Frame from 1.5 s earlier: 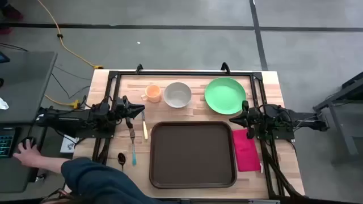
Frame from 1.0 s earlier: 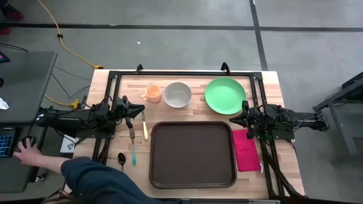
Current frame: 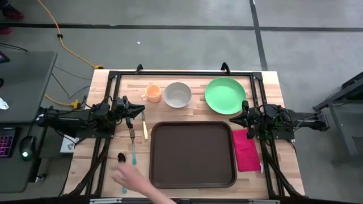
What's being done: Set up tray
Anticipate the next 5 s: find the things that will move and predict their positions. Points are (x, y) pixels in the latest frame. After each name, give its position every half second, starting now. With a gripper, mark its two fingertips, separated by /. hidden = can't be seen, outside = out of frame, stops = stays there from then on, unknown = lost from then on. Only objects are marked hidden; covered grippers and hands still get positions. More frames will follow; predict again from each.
robot's left gripper: (145, 106)/(145, 108) (144, 105)/(145, 107) (141, 98)/(142, 100) (133, 88)/(134, 90) (131, 87)/(132, 89) (131, 86)/(132, 89) (131, 86)/(132, 89) (131, 86)/(132, 88) (132, 86)/(133, 88) (141, 84)/(142, 86) (140, 75)/(142, 77)
robot's right gripper: (230, 121)/(230, 121) (230, 121)/(230, 121) (230, 121)/(230, 121) (230, 121)/(230, 121) (230, 109)/(230, 109) (230, 108)/(230, 108) (231, 106)/(231, 106) (233, 101)/(233, 101) (238, 93)/(238, 93) (242, 90)/(242, 90) (242, 90)/(242, 90)

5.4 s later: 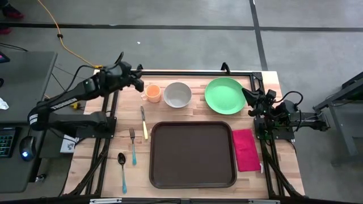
robot's left gripper: (141, 70)/(144, 71) (144, 71)/(146, 72) (144, 76)/(146, 77) (142, 80)/(145, 80) (145, 83)/(147, 84) stops

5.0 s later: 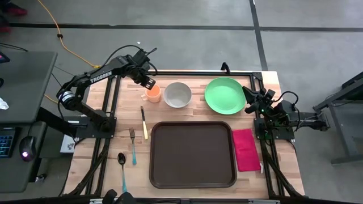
robot's left gripper: (145, 82)/(148, 83) (144, 82)/(150, 86) (145, 87)/(151, 91) (145, 86)/(151, 89) (146, 88)/(152, 91) (148, 88)/(150, 89) (148, 88)/(148, 88) (147, 88)/(147, 89) (145, 84)/(145, 84) (142, 84)/(142, 85) (144, 88)/(144, 88)

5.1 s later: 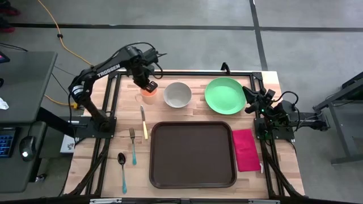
peach mug: (149, 95) (150, 104) (155, 108) (153, 111) (156, 112) (161, 113) (163, 119) (163, 123) (163, 127) (164, 129) (164, 131)
robot's left gripper: (144, 89)/(145, 89) (145, 97)/(146, 97) (151, 101)/(151, 101) (149, 103)/(150, 104) (152, 103)/(152, 104) (156, 104)/(156, 105) (156, 112)/(156, 112) (156, 116)/(156, 116) (158, 120)/(158, 120) (158, 122)/(158, 122) (159, 125)/(159, 125)
robot's right gripper: (242, 88)/(242, 87) (242, 87)/(242, 87) (243, 87)/(243, 87) (243, 87)/(243, 87) (243, 87)/(243, 87) (245, 85)/(245, 85) (247, 84)/(247, 84) stops

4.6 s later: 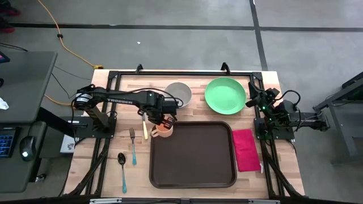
robot's right gripper: (248, 83)/(248, 83) (248, 83)/(248, 83) (248, 83)/(248, 83) (248, 83)/(248, 83) (244, 86)/(244, 86) (237, 93)/(237, 93) (233, 101)/(233, 101) (230, 109)/(230, 109) stops

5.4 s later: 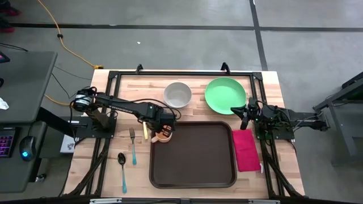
robot's left gripper: (157, 128)/(159, 129) (157, 129)/(159, 130) (157, 129)/(159, 130) (157, 129)/(158, 130) (157, 129)/(158, 130) (156, 129)/(158, 130) (156, 128)/(158, 129) (155, 127)/(159, 129) (154, 127)/(160, 130) (153, 128)/(160, 131) (150, 124)/(157, 127)

